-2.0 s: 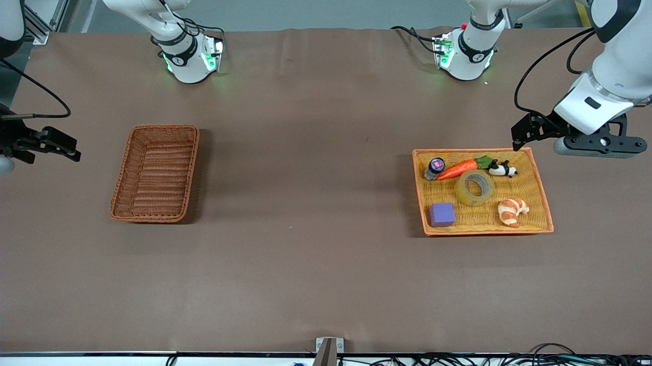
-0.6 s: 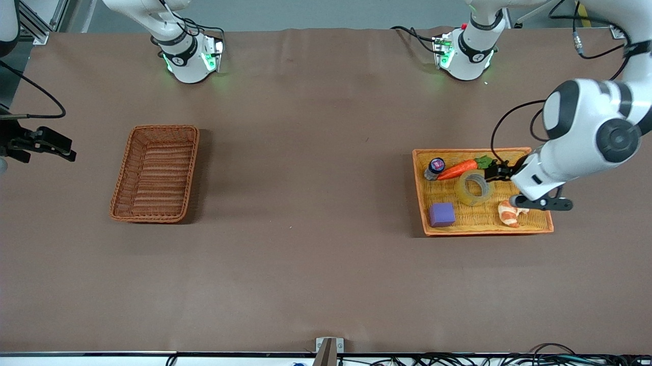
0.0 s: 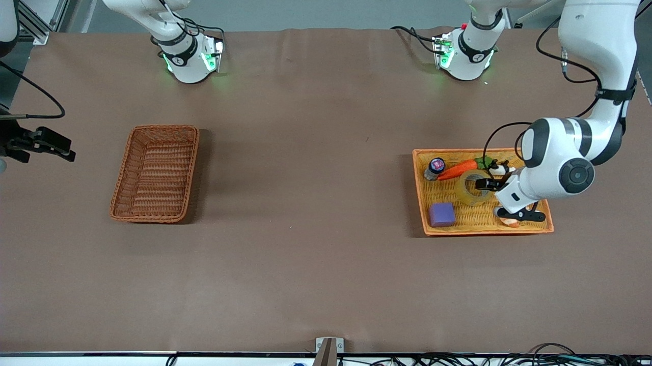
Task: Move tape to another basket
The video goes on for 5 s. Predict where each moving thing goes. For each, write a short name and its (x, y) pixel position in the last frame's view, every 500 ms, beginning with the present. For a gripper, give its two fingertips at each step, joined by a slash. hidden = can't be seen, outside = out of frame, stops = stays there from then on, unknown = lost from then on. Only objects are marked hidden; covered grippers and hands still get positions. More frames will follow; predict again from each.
yellow tape roll: (475, 187) (475, 187) (474, 188) (472, 192) (467, 192) (381, 174) (320, 177) (297, 185) (292, 180) stops
robot's left gripper: (479, 187)/(507, 190) (475, 188)/(501, 192) (477, 190)/(495, 193) (486, 194)/(492, 195) (481, 195)/(489, 196) (390, 173)/(397, 175) (327, 180)/(333, 181) (307, 186)/(313, 187) (284, 178)/(299, 180) (310, 177)/(333, 178) (382, 184)/(417, 185)
robot's right gripper: (30, 159)/(72, 157) (27, 158)/(70, 157) (28, 158)/(70, 157) (28, 158)/(70, 157) (28, 158)/(70, 157) (28, 158)/(70, 157) (28, 159)/(70, 158) (29, 159)/(71, 158) (30, 161)/(72, 160) (53, 173)/(94, 169) (153, 184)/(190, 176)

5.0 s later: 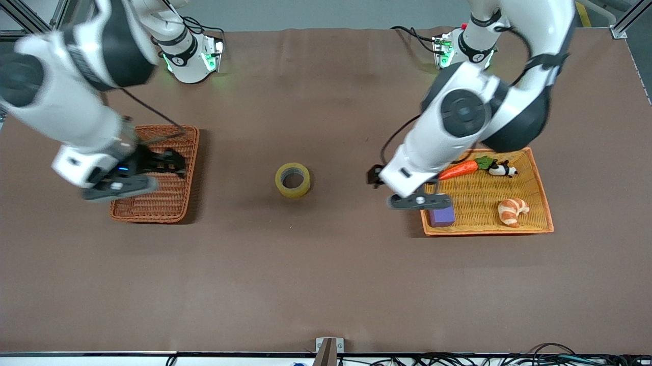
yellow tape roll: (293, 180) (293, 180) (293, 180) (293, 180) (289, 181) (281, 183) (248, 178) (205, 170) (163, 162) stops
robot's left gripper: (377, 185)/(412, 185) (445, 172)/(483, 175) (504, 158)/(547, 162) (528, 141)/(571, 148) (528, 140)/(571, 145) (529, 149)/(570, 152) (522, 154)/(563, 157) (522, 160)/(563, 161) (528, 163)/(570, 164) stops
robot's right gripper: (147, 183)/(184, 175) (236, 179)/(266, 173) (266, 182)/(292, 174) (266, 186)/(291, 177) (269, 188)/(287, 182) (270, 185)/(276, 184) (194, 193)/(201, 193) (123, 175)/(129, 173) (141, 168)/(147, 167) (132, 176)/(154, 171) (83, 187)/(118, 181)

